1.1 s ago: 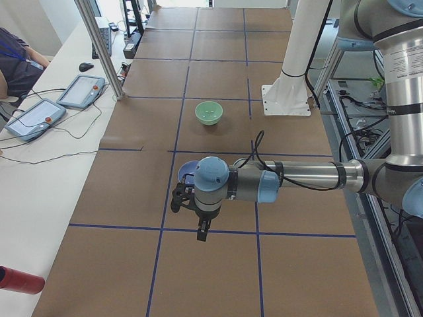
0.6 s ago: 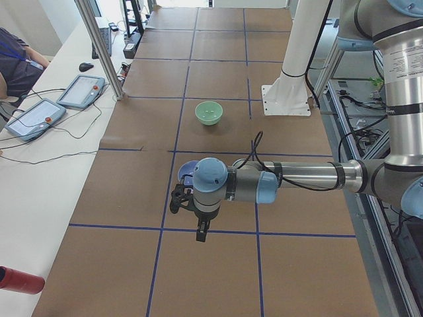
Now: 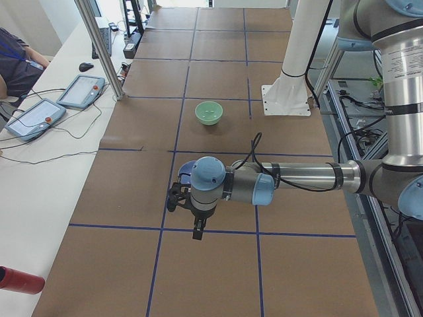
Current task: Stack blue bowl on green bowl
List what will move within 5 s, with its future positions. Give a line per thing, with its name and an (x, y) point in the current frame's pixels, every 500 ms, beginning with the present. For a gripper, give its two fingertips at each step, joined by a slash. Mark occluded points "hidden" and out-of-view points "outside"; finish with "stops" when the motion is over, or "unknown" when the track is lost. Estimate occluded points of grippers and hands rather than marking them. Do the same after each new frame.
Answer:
blue bowl: (193, 176) (193, 176) (193, 176) (193, 176) (193, 176) (193, 175) (193, 173) (191, 145) (191, 119) (200, 105) (205, 105)
robot gripper: (197, 240)/(200, 228) (192, 221)/(194, 210) (189, 206)/(191, 196) (190, 200)/(191, 191) (191, 194)/(192, 187) (192, 193)/(193, 188) (193, 191)/(194, 187) (194, 161)/(194, 157) (196, 132)/(196, 129) (208, 115)/(207, 112) (214, 113)/(212, 110)

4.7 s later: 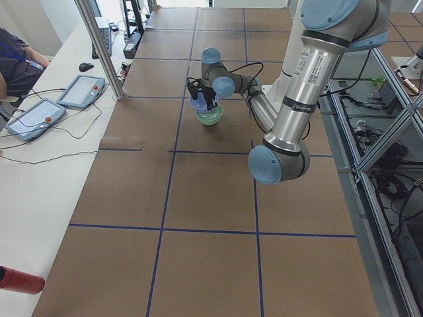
blue bowl: (203, 101) (206, 107) (208, 109) stops
robot gripper: (211, 110)/(210, 107) (215, 115)/(213, 111) (212, 121)/(210, 117) (204, 129)/(204, 123) (197, 138)/(198, 131) (201, 184)/(202, 175) (204, 229)/(206, 219) (205, 251)/(208, 240) stops

